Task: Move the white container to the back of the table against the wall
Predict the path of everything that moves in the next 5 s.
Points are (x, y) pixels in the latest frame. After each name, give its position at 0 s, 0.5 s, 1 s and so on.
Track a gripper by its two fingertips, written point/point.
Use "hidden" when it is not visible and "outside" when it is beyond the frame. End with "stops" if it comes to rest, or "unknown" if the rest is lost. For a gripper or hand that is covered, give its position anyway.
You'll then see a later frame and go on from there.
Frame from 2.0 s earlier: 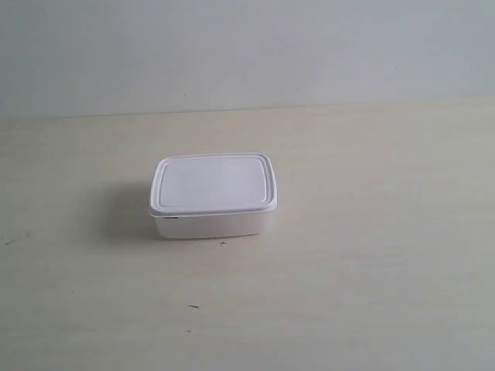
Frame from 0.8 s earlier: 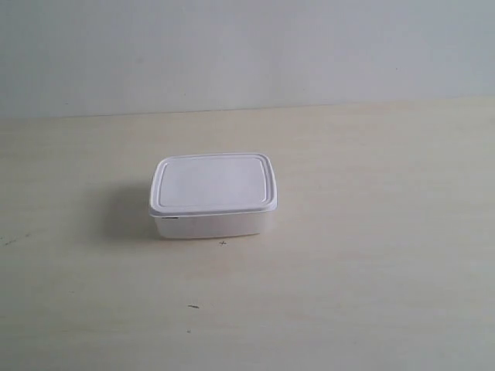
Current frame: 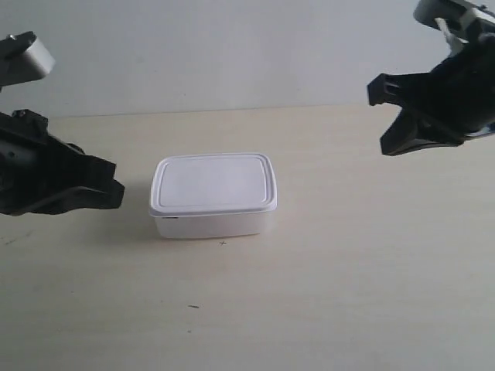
white lidded plastic container: (213, 196) (213, 196) (213, 196) (213, 196) (213, 194) (214, 191) (213, 183) (211, 171) (211, 161) (212, 151) (213, 142)
robot's left gripper: (121, 197)/(122, 197) (153, 240)/(154, 240) (164, 260)/(165, 260) (179, 233)/(179, 233) (183, 231)/(183, 231) (182, 226)/(182, 226) (189, 220)/(190, 220) (185, 202)/(186, 202) (187, 193)/(188, 193) (194, 184)/(194, 184) (194, 170)/(194, 170)
robot's right gripper: (380, 150)/(380, 151) (290, 209)/(290, 209) (283, 232)/(283, 232) (268, 222)/(268, 222) (253, 225)/(253, 225) (253, 227)/(253, 227) (255, 223)/(255, 223) (238, 199)/(238, 199) (246, 192)/(247, 192) (240, 168)/(240, 168) (242, 165)/(243, 165)

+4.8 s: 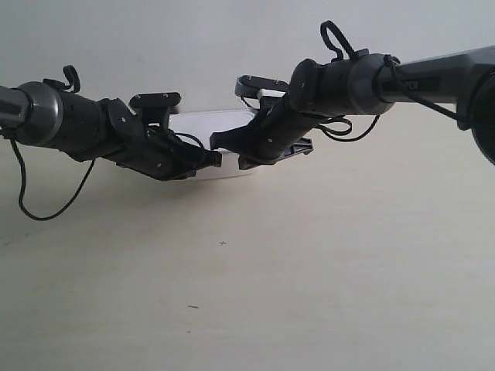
white lidded plastic container: (213, 145) (214, 138) (215, 131) (217, 124) (214, 121) (213, 117) (213, 117) (216, 115) stops
robot's left gripper: (198, 172)/(198, 172) (194, 163)/(195, 163) (200, 154)/(200, 154) (206, 150)/(206, 150) (203, 144)/(203, 144) (205, 138)/(205, 138) (204, 135)/(205, 135) (212, 135)/(213, 135) stops
robot's right gripper: (241, 166)/(242, 166) (239, 159)/(240, 159) (249, 152)/(249, 152) (255, 147)/(256, 147) (253, 139)/(253, 139) (254, 137)/(254, 137) (259, 144)/(259, 144) (279, 88)/(279, 88) (279, 92)/(280, 92) stops

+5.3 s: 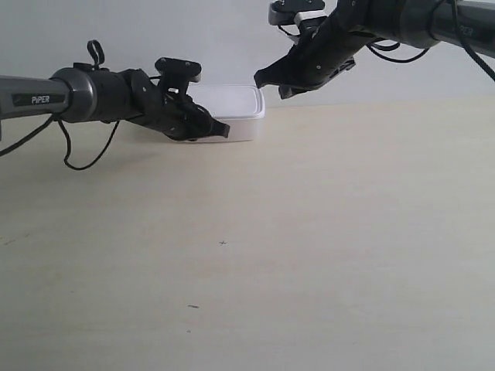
robot's left gripper: (209, 132)/(209, 132) (171, 135)/(172, 135) (165, 137)/(166, 137) (129, 121)/(129, 121) (83, 73)/(83, 73) (38, 33)/(39, 33) outside outside outside outside outside
robot's right gripper: (281, 96)/(281, 96) (284, 97)/(284, 97) (285, 99)/(286, 99) (289, 91)/(290, 91) (290, 44)/(290, 44) (333, 58)/(333, 58) (461, 9)/(461, 9) outside outside outside outside

